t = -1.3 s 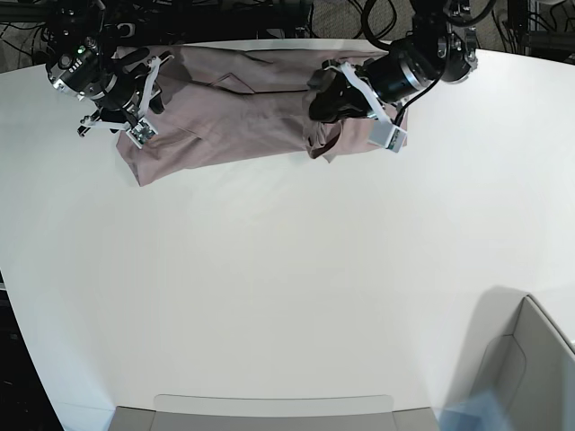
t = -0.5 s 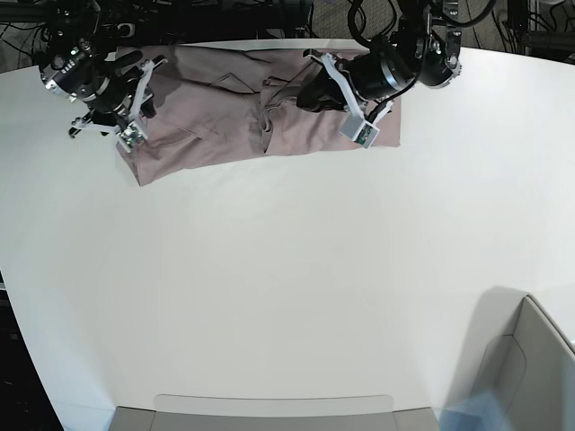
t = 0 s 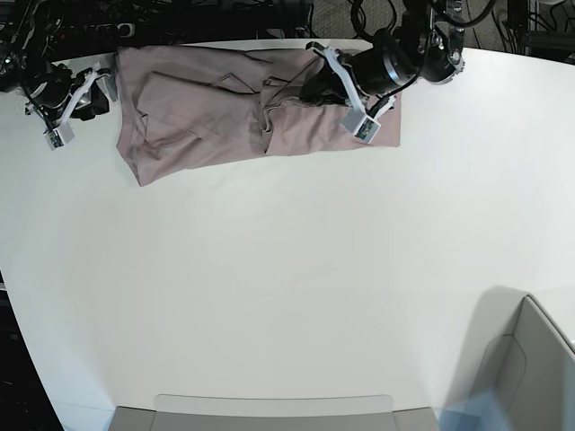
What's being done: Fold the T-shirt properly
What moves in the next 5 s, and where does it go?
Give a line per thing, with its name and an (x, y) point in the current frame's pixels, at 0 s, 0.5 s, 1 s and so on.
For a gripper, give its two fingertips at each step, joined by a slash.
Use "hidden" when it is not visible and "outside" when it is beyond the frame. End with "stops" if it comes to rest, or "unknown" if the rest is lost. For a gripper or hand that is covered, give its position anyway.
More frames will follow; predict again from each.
dusty pink T-shirt: (246, 109) (252, 109) (258, 109) (258, 111) (231, 123) (225, 129) (250, 127) (263, 124) stops
robot's left gripper: (303, 92)/(303, 91) (306, 94)/(306, 94) (309, 96)/(309, 96) (322, 113)/(322, 113) (365, 115)/(364, 115) (418, 99)/(418, 99) (418, 91)/(418, 91) (418, 101)/(418, 101) (417, 100)/(417, 100) stops
robot's right gripper: (106, 110)/(95, 114) (126, 119)/(116, 122) (172, 110)/(162, 114) (175, 129)/(172, 130) (101, 161)/(99, 162) (149, 162)/(146, 163) (266, 137)/(264, 140) (306, 130)/(304, 133) (371, 102)/(363, 127) (268, 166)/(262, 174) (285, 89)/(284, 90)

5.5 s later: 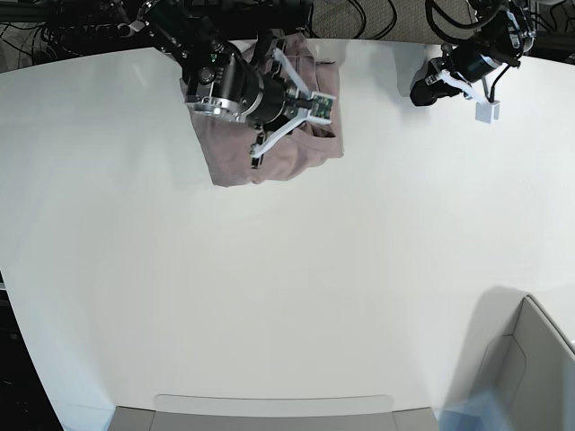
dusty pink T-shirt: (265, 115) (265, 115) (265, 115) (275, 134) (288, 157) (296, 167) (300, 169) (353, 186) (416, 205) stops
robot's left gripper: (414, 96)/(414, 96) (414, 96)/(414, 96) (357, 122)/(357, 121) (306, 64)/(306, 63) (340, 155)/(340, 155) (331, 162)/(331, 162) (266, 133)/(265, 132) (376, 164)/(375, 164) (396, 166)/(396, 165) (442, 68)/(441, 68) outside
robot's right gripper: (297, 122)/(297, 122) (318, 168)/(318, 168) (200, 197)/(199, 198) (155, 114)/(154, 115) (268, 105)/(267, 105) (209, 149)/(208, 149) (140, 142)/(139, 142) (143, 136)/(142, 136) (189, 105)/(189, 106) (170, 21)/(169, 21) outside

